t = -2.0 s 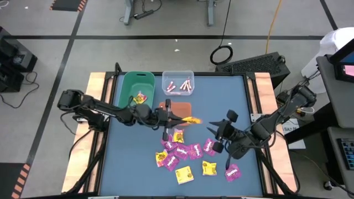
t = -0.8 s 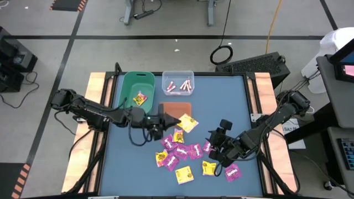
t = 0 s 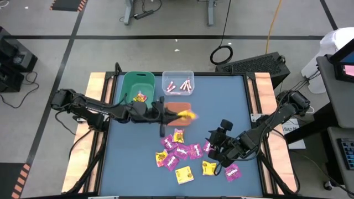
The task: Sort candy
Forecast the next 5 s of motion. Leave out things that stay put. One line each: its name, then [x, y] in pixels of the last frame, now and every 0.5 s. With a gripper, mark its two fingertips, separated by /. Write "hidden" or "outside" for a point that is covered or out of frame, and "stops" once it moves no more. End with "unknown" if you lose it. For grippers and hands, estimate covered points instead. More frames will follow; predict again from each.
yellow candy packet: [188, 115] [187, 120] [187, 122] [179, 100] [162, 78] hidden [144, 91] [145, 93] stops
robot's left gripper: [182, 116]/[182, 116] [181, 121]/[181, 121] [181, 121]/[181, 121] [177, 103]/[177, 103] [158, 78]/[158, 78] [140, 84]/[140, 84] [140, 91]/[141, 91] [139, 90]/[142, 92] [149, 101]/[152, 107] [164, 122]/[165, 129] [170, 128]/[172, 135]
robot's right gripper: [206, 137]/[209, 132] [205, 139]/[207, 133] [205, 141]/[207, 135] [205, 141]/[207, 135] [205, 139]/[207, 133] [205, 137]/[207, 131] [205, 138]/[207, 133] [206, 141]/[208, 135] [211, 155]/[212, 149] [213, 175]/[213, 169] [215, 178]/[215, 172]

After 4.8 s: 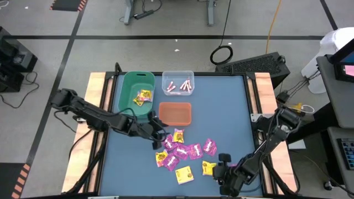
yellow candy packet: [209, 168] [207, 167] [206, 165] [206, 162] [206, 159] [208, 153] [211, 149] [213, 147] [211, 146] [209, 147] [207, 145]
robot's left gripper: [169, 126]/[170, 133] [171, 129]/[172, 136] [170, 132]/[171, 140] [171, 133]/[172, 141] [183, 140]/[183, 148] [184, 143]/[184, 151] [185, 144]/[184, 152] [185, 143]/[184, 152] [185, 142]/[184, 150] stops
robot's right gripper: [215, 179]/[215, 172] [213, 175]/[213, 169] [211, 171]/[212, 166] [212, 168]/[212, 168] [213, 161]/[213, 161] [215, 155]/[215, 155] [217, 153]/[217, 153] [216, 148]/[216, 148] [214, 148]/[214, 148] [212, 145]/[212, 145] [212, 143]/[212, 143]

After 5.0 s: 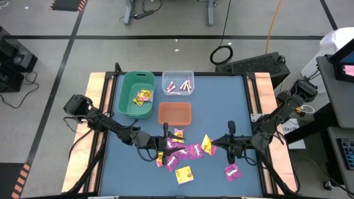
yellow candy packet: [207, 145] [207, 143] [206, 141] [206, 143] [206, 143] [206, 143] [202, 138] [183, 116] [153, 93] [137, 102] [133, 108]
robot's left gripper: [185, 140]/[185, 148] [185, 139]/[185, 148] [195, 138]/[193, 148] [201, 134]/[196, 147] [203, 134]/[199, 144] [203, 137]/[201, 142] [200, 140]/[200, 140] [181, 114]/[181, 114] [150, 90]/[150, 90] [136, 93]/[136, 94] [136, 96]/[140, 100]

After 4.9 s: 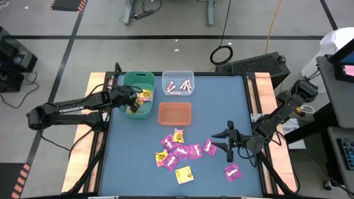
pale yellow candy packet: [184, 175] [184, 175] [184, 175] [184, 175] [184, 175] [183, 175] [183, 171] [183, 166] [183, 161] [189, 145] [196, 129]
robot's left gripper: [134, 94]/[137, 97] [152, 109]/[154, 115] [164, 117]/[165, 125] [166, 123]/[166, 131] [165, 128]/[165, 136] [167, 130]/[168, 138] [168, 131]/[167, 139] [168, 136]/[167, 144] stops
robot's right gripper: [211, 143]/[212, 137] [213, 154]/[212, 149] [202, 167]/[201, 161] [194, 182]/[192, 174] [191, 182]/[190, 174] [192, 180]/[191, 172] [190, 177]/[190, 175] [185, 176]/[185, 175] [188, 164]/[188, 164] [209, 139]/[209, 139] [206, 132]/[206, 132]

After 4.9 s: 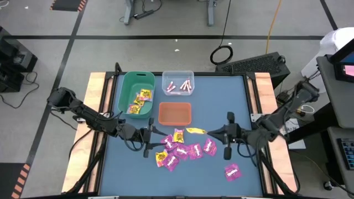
pale yellow candy packet: [196, 130] [195, 121] [194, 120] [193, 129] [193, 132] [193, 131] [194, 130] [194, 130] [194, 130] [194, 131] [187, 124]
robot's left gripper: [168, 136]/[167, 144] [168, 136]/[167, 144] [168, 135]/[167, 143] [168, 135]/[167, 143] [168, 134]/[167, 142] [168, 129]/[168, 137] [169, 126]/[169, 134] [175, 122]/[174, 132] [192, 122]/[191, 134] [192, 129]/[192, 133] [189, 130]/[189, 131]
robot's right gripper: [208, 133]/[208, 133] [202, 122]/[202, 122] [201, 125]/[201, 125] [202, 127]/[202, 127] [203, 127]/[203, 127] [204, 123]/[204, 123] [203, 133]/[203, 133] stops

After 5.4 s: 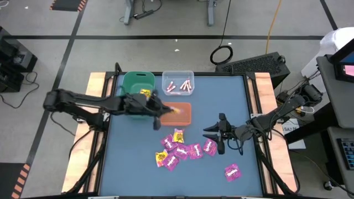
pale yellow candy packet: [174, 110] [145, 91] [144, 97] [143, 101] stops
yellow and pink candy packet: [178, 135] [178, 135] [178, 135] [178, 135] [178, 135] [178, 135] [178, 136] [179, 138] [189, 137] [190, 142] [190, 146]
robot's left gripper: [173, 110]/[173, 110] [142, 89]/[142, 89] [136, 94]/[137, 95] [139, 95]/[142, 99] [150, 104]/[152, 109] [155, 117]/[156, 122] [158, 119]/[160, 124] [159, 121]/[160, 127] [159, 127]/[160, 133] [161, 135]/[161, 141] [162, 135]/[162, 141]
robot's right gripper: [203, 135]/[203, 130] [203, 135]/[204, 131] [202, 136]/[202, 132] [195, 142]/[196, 137] [188, 142]/[189, 138] [181, 144]/[184, 139] [181, 142]/[181, 141] [181, 144]/[181, 144] [192, 143]/[192, 143] [195, 148]/[195, 148] [196, 147]/[196, 147]

